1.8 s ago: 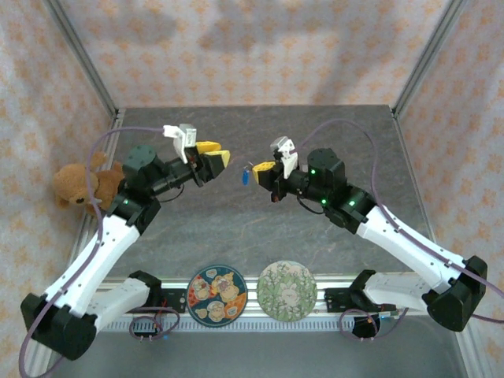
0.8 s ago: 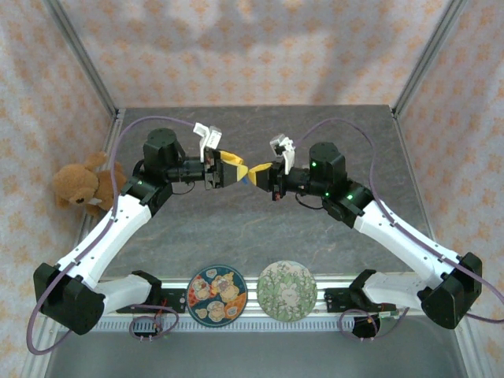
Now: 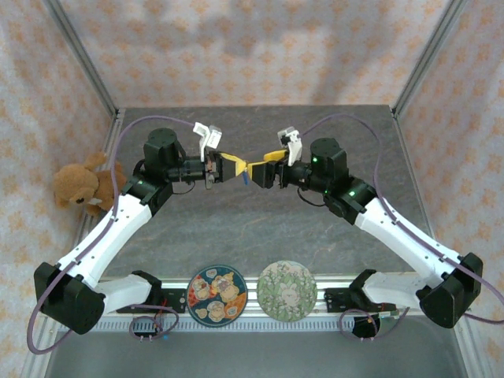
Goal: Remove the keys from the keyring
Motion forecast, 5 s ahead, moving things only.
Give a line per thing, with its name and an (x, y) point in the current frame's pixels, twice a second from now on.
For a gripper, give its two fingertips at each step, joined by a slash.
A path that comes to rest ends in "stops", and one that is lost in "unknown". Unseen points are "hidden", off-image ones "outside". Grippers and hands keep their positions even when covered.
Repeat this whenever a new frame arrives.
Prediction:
keyring with silver key and blue tag: (247, 172) (249, 163) (248, 161) (248, 160) (245, 158) (244, 159) (245, 161) stops
robot's left gripper: (245, 164)/(245, 164) (246, 157)/(246, 157) (247, 154)/(247, 154) (247, 153)/(247, 153) (244, 150)/(244, 150) (232, 153)/(236, 156) (232, 157)/(237, 161) (243, 160)/(244, 161) (243, 162)/(243, 162) (235, 163)/(236, 164) (225, 154)/(232, 160)
robot's right gripper: (250, 166)/(265, 158) (269, 145)/(281, 145) (250, 158)/(254, 156) (248, 156)/(250, 155) (247, 154)/(247, 154) (246, 157)/(246, 157) (249, 159)/(249, 159) (250, 157)/(250, 157) (251, 160)/(252, 160) stops

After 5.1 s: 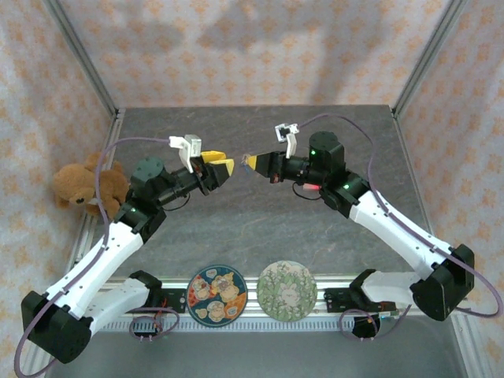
keyring with silver key and blue tag: (247, 162) (247, 165) (244, 166) (242, 166) (242, 164) (242, 162) (243, 162) (244, 162) (246, 163) (251, 169) (256, 176)
robot's left gripper: (225, 155)/(233, 161) (226, 162)/(237, 174) (236, 158)/(248, 174) (241, 157)/(250, 170) (243, 158)/(249, 166) (245, 159)/(248, 163) (248, 160)/(248, 161) (247, 159)/(249, 161) (250, 160)/(250, 161) (257, 168)/(257, 169) (258, 175)/(258, 175)
robot's right gripper: (250, 160)/(250, 160) (250, 162)/(250, 162) (248, 163)/(248, 163) (247, 163)/(247, 163) (247, 161)/(247, 161) (247, 160)/(247, 160) (247, 159)/(247, 159) (248, 160)/(248, 160) (253, 160)/(253, 160) (263, 169)/(263, 169) (263, 178)/(263, 178)

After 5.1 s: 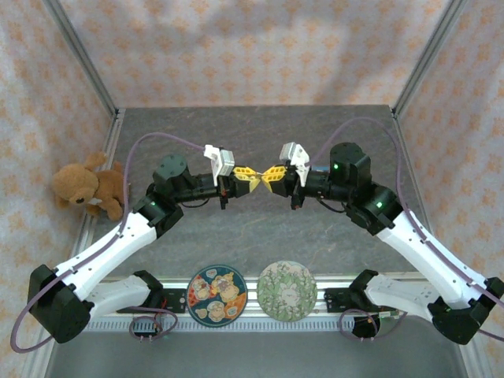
keyring with silver key and blue tag: (257, 177) (254, 178) (251, 178) (249, 171) (247, 169) (241, 169) (239, 166) (240, 171) (235, 165) (229, 166) (228, 161)
robot's left gripper: (258, 175)/(258, 176) (254, 178)/(254, 179) (254, 174)/(254, 175) (253, 168)/(253, 169) (251, 167)/(251, 167) (247, 169)/(247, 170) (245, 166)/(245, 166) (248, 173)/(248, 173) (241, 166)/(242, 167) (234, 170)/(234, 170) (232, 161)/(236, 164)
robot's right gripper: (263, 179)/(263, 179) (257, 183)/(257, 183) (255, 181)/(256, 181) (253, 175)/(253, 175) (249, 172)/(249, 172) (243, 172)/(243, 172) (240, 167)/(240, 167) (242, 173)/(242, 173) (234, 167)/(234, 167) (226, 170)/(226, 170) (230, 162)/(230, 162)

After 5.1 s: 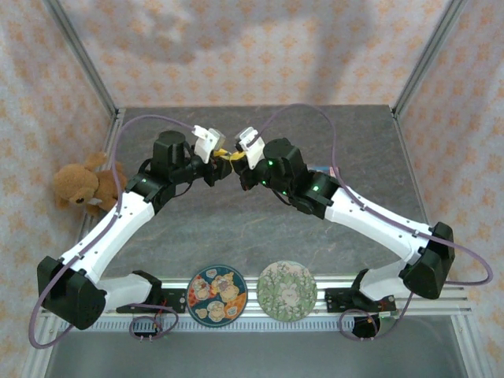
keyring with silver key and blue tag: (228, 159) (228, 152) (228, 152) (234, 147) (240, 144) (237, 145) (234, 142) (233, 140) (232, 139) (233, 138) (235, 135)
robot's left gripper: (231, 155)/(237, 160) (223, 145)/(235, 155) (227, 155)/(238, 168) (210, 153)/(229, 168) (205, 139)/(224, 146) (222, 134)/(231, 138) (229, 140)/(235, 144) (229, 140)/(235, 144) (229, 140)/(235, 144) (228, 140)/(235, 144) (222, 140)/(231, 145)
robot's right gripper: (231, 159)/(231, 159) (230, 153)/(230, 153) (230, 149)/(230, 149) (239, 140)/(239, 140) (244, 138)/(244, 138) (240, 141)/(240, 141) (237, 138)/(237, 138) (236, 138)/(236, 138) stops

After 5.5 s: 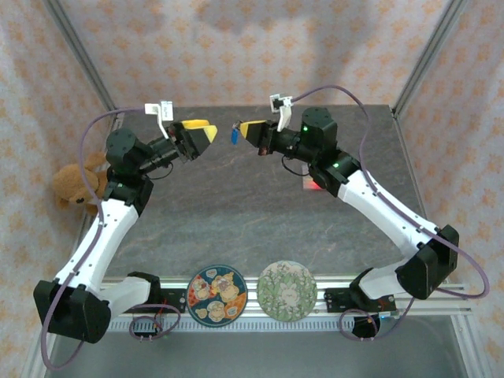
keyring with silver key and blue tag: (236, 132) (228, 133) (224, 132) (221, 130) (220, 130) (219, 130) (219, 131) (220, 134) (222, 139) (224, 144) (225, 148)
robot's left gripper: (208, 123)/(215, 128) (222, 116)/(218, 119) (224, 122)/(216, 127) (227, 126)/(221, 130) (226, 126)/(222, 129) (225, 127)/(223, 128) (224, 127)/(224, 128) (225, 131)/(225, 132) (226, 137)/(225, 138) (223, 125)/(219, 129) (220, 125)/(216, 128)
robot's right gripper: (242, 127)/(242, 127) (236, 127)/(236, 127) (229, 126)/(229, 126) (228, 124)/(228, 124) (226, 124)/(226, 124) (227, 123)/(227, 123) (227, 124)/(227, 124) (229, 132)/(229, 132) (228, 141)/(228, 141) (231, 142)/(231, 142) (233, 145)/(233, 145)

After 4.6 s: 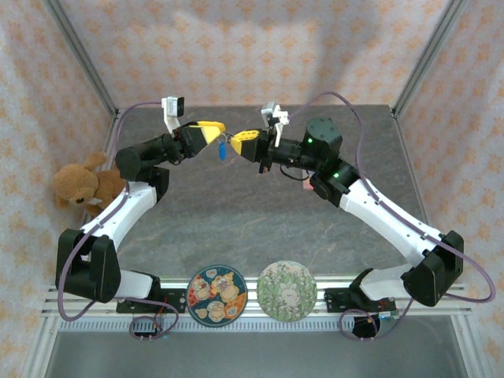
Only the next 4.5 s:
keyring with silver key and blue tag: (224, 145) (225, 149) (229, 152) (235, 154) stops
robot's left gripper: (223, 125)/(218, 129) (220, 125)/(216, 128) (225, 128)/(223, 130) (227, 140)/(229, 139) (234, 143)/(234, 144) (239, 149)/(239, 150) (238, 147)/(238, 147) stops
robot's right gripper: (232, 141)/(232, 141) (233, 145)/(233, 145) (242, 139)/(242, 139) (250, 148)/(250, 148) (247, 154)/(247, 154) stops

